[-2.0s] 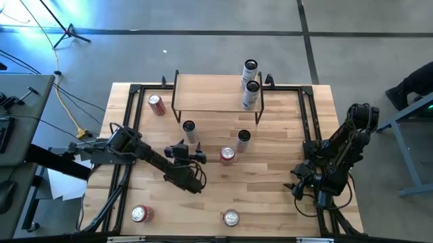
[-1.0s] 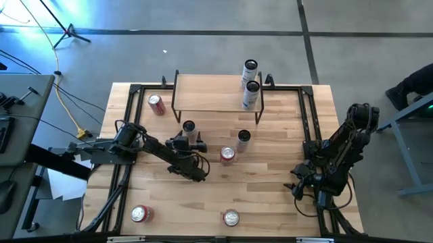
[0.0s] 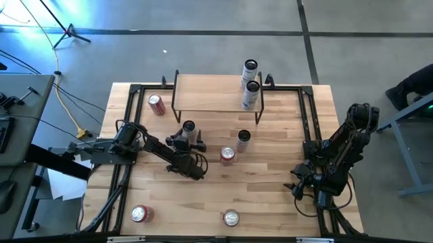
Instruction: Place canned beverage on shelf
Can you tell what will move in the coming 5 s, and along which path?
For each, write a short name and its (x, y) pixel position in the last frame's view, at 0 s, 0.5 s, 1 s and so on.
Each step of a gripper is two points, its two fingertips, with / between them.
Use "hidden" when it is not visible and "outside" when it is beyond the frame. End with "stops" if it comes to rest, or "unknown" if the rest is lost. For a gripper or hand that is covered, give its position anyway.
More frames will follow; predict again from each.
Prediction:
slim silver can with black top: (191, 132) (193, 133) (196, 134) (198, 131) (200, 117) (203, 102) (208, 93) (215, 86) (223, 83) (226, 78) (228, 74)
robot's left gripper: (184, 128)/(200, 130) (189, 130)/(197, 132) (191, 131)/(199, 133) (194, 128)/(203, 131) (195, 113)/(204, 116) (199, 99)/(209, 101) (201, 92)/(211, 93) (211, 86)/(220, 88) (219, 82)/(227, 85) (222, 77)/(229, 81) (225, 71)/(232, 75)

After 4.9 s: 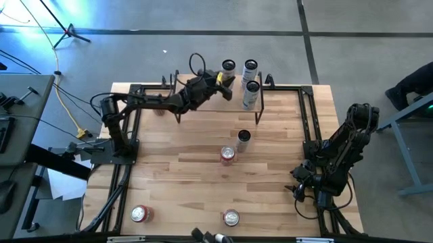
robot's left gripper: (224, 71)/(231, 75) (227, 70)/(233, 75) (226, 69)/(232, 74) (226, 70)/(232, 74) (229, 71)/(234, 76) (227, 70)/(233, 75) (227, 71)/(234, 76) (226, 70)/(235, 77) (226, 70)/(235, 77) (226, 69)/(236, 77) (210, 82)/(221, 91)

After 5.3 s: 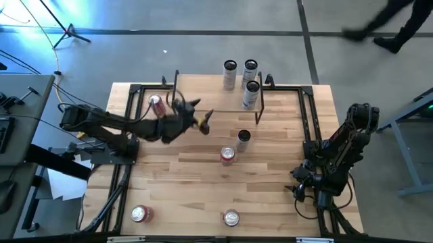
red soda can: (227, 156) (227, 156) (227, 156) (227, 156) (228, 156) (228, 155) (229, 157) (231, 161) (225, 139) (216, 105) (212, 89)
robot's left gripper: (201, 100)/(213, 110) (205, 138)/(214, 151) (215, 151)/(223, 165) (226, 142)/(236, 154) (226, 143)/(235, 154) (226, 146)/(234, 157) (228, 149)/(235, 158) (232, 151)/(238, 161) (222, 127)/(232, 136) (212, 94)/(223, 100) (206, 80)/(216, 84)

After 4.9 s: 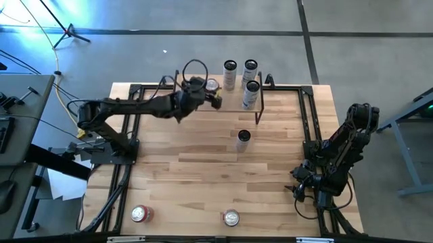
red soda can: (212, 90) (212, 84) (212, 79) stops
robot's left gripper: (207, 82)/(218, 87) (204, 71)/(214, 75) (207, 71)/(217, 75) (208, 70)/(217, 76) (207, 70)/(215, 77) (208, 69)/(216, 75) (208, 70)/(216, 76) (207, 70)/(217, 77) (207, 69)/(217, 76) (197, 68)/(208, 76) (171, 89)/(183, 94)

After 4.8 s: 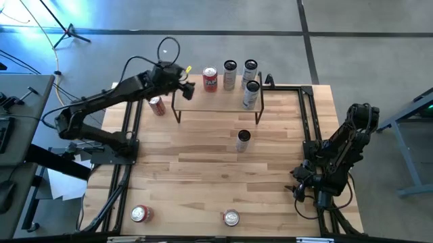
red soda can: (157, 105) (157, 105) (157, 105) (157, 105) (157, 105) (157, 105) (157, 105) (158, 106) (158, 103) (153, 97) (158, 99)
robot's left gripper: (182, 77)/(194, 83) (157, 98)/(171, 100) (156, 98)/(170, 98) (152, 96)/(166, 95) (150, 100)/(163, 99) (147, 102)/(160, 101) (147, 102)/(161, 100) (150, 105)/(161, 104) (151, 104)/(161, 103) (145, 95)/(156, 94) (147, 93)/(158, 93)

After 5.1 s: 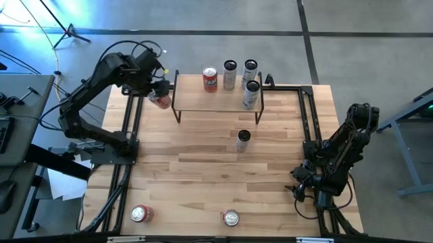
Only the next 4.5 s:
red soda can: (160, 99) (169, 115) (176, 123) (186, 117) (189, 108) (189, 100) (184, 105) (186, 125) (182, 135) (188, 138)
robot's left gripper: (149, 95)/(160, 95) (159, 110)/(170, 111) (167, 119)/(178, 121) (173, 118)/(184, 120) (176, 107)/(188, 108) (179, 100)/(191, 100) (178, 101)/(189, 102) (178, 122)/(189, 124) (176, 131)/(187, 133) (182, 136)/(192, 137)

